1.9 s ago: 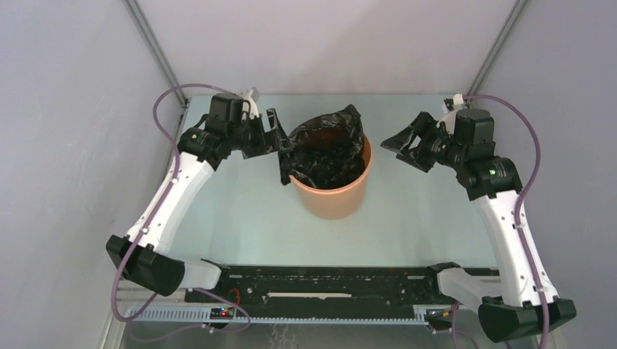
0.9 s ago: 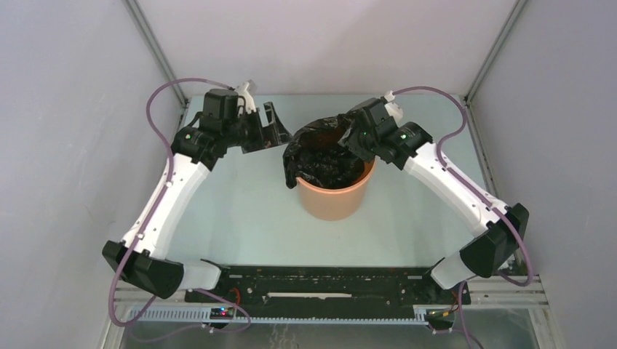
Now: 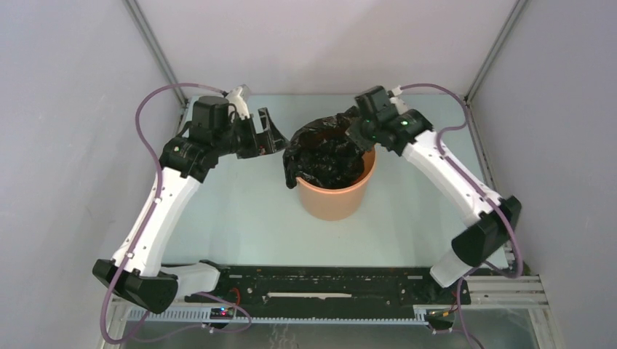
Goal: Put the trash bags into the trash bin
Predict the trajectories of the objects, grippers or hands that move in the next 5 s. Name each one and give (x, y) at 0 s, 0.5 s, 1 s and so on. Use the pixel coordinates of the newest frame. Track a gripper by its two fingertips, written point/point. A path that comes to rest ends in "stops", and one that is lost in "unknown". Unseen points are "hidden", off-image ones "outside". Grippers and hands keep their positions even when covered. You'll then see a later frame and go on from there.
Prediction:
robot's left gripper: (266, 148)/(288, 143) (280, 155)/(298, 154) (296, 149)/(317, 153) (315, 152)/(329, 156) (319, 157)/(319, 157) (307, 179)/(307, 179) (302, 198)/(302, 198) (296, 201)/(296, 201) (281, 200)/(299, 209) (268, 192)/(292, 203) (259, 161)/(279, 150)
robot's right gripper: (350, 137)/(350, 137) (375, 148)/(375, 148) (375, 152)/(375, 152) (377, 151)/(377, 151) (377, 152)/(377, 152) (382, 157)/(382, 157) (383, 165)/(383, 165) (380, 171)/(380, 171) (379, 169)/(386, 174) (368, 169)/(382, 179) (366, 171)/(376, 183)

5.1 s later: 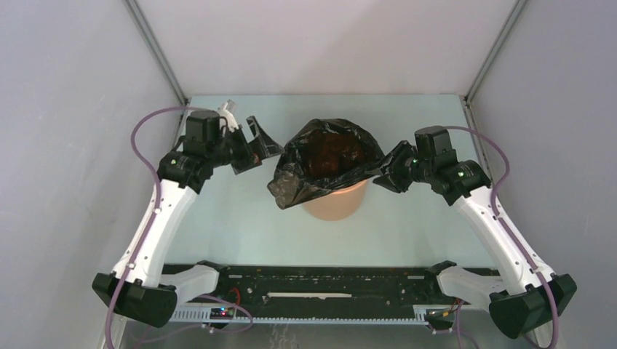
robot's left gripper: (262, 161)/(283, 149) (268, 165)/(287, 153) (274, 173)/(290, 160) (276, 164)/(289, 151) (270, 153)/(283, 139) (280, 157)/(288, 143) (280, 158)/(288, 144) (279, 160)/(287, 145) (278, 162)/(287, 147) (276, 163)/(286, 147) (261, 158)/(269, 141)
robot's right gripper: (367, 171)/(374, 180) (375, 173)/(375, 173) (375, 190)/(375, 190) (380, 179)/(389, 187) (380, 134)/(384, 149) (370, 127)/(370, 138) (363, 132)/(363, 132) (377, 134)/(377, 141) (360, 130)/(359, 140) (364, 135)/(364, 135) (369, 141)/(369, 141)

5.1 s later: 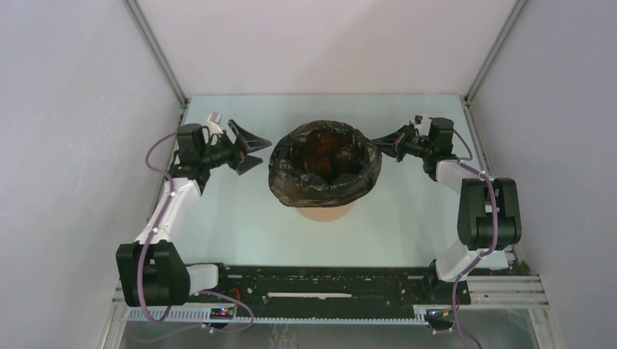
black trash bag: (325, 164) (324, 163) (324, 164) (324, 165) (326, 166) (326, 166) (325, 162) (323, 156) (322, 155) (323, 156) (332, 153)
orange plastic bin: (324, 175) (324, 175) (324, 175) (324, 175) (326, 175) (326, 175) (325, 170) (323, 162) (323, 162) (324, 162) (331, 159)
robot's left gripper: (262, 159)/(270, 143) (274, 171)/(276, 157) (281, 164)/(281, 164) (284, 175)/(285, 174) (273, 188)/(284, 175) (252, 190)/(271, 178) (275, 189)/(289, 177) (246, 182)/(268, 170) (294, 115)/(310, 115) (338, 151)/(346, 151) (353, 146)/(364, 146)
robot's right gripper: (370, 141)/(370, 141) (369, 149)/(369, 149) (369, 150)/(369, 150) (362, 159)/(362, 159) (366, 159)/(369, 166) (371, 177)/(381, 184) (353, 190)/(355, 192) (362, 181)/(372, 188) (378, 182)/(388, 190) (389, 192)/(399, 200) (394, 194)/(404, 202)

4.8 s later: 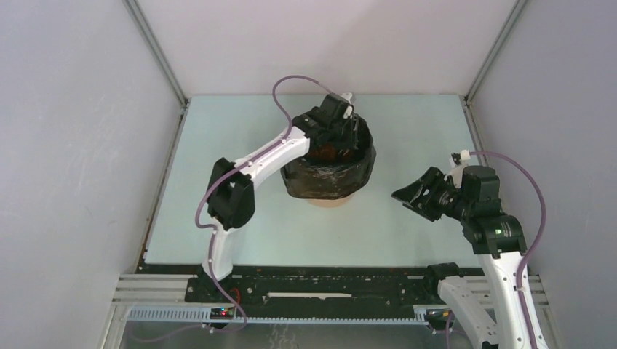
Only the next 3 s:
black trash bag: (329, 154) (338, 151) (338, 151) (338, 149) (351, 138) (362, 131) (362, 131)
orange plastic bin: (329, 160) (336, 158) (336, 158) (337, 157) (350, 147) (360, 140) (360, 140)
robot's left gripper: (353, 146)/(362, 146) (342, 144)/(364, 144) (309, 137)/(336, 140) (280, 203)/(296, 190) (321, 175)/(330, 160) (283, 184)/(296, 166) (207, 138)/(229, 129)
robot's right gripper: (394, 194)/(404, 202) (393, 195)/(404, 203) (386, 185)/(398, 195) (387, 199)/(402, 207) (398, 204)/(414, 212) (409, 198)/(430, 208) (427, 195)/(451, 197)

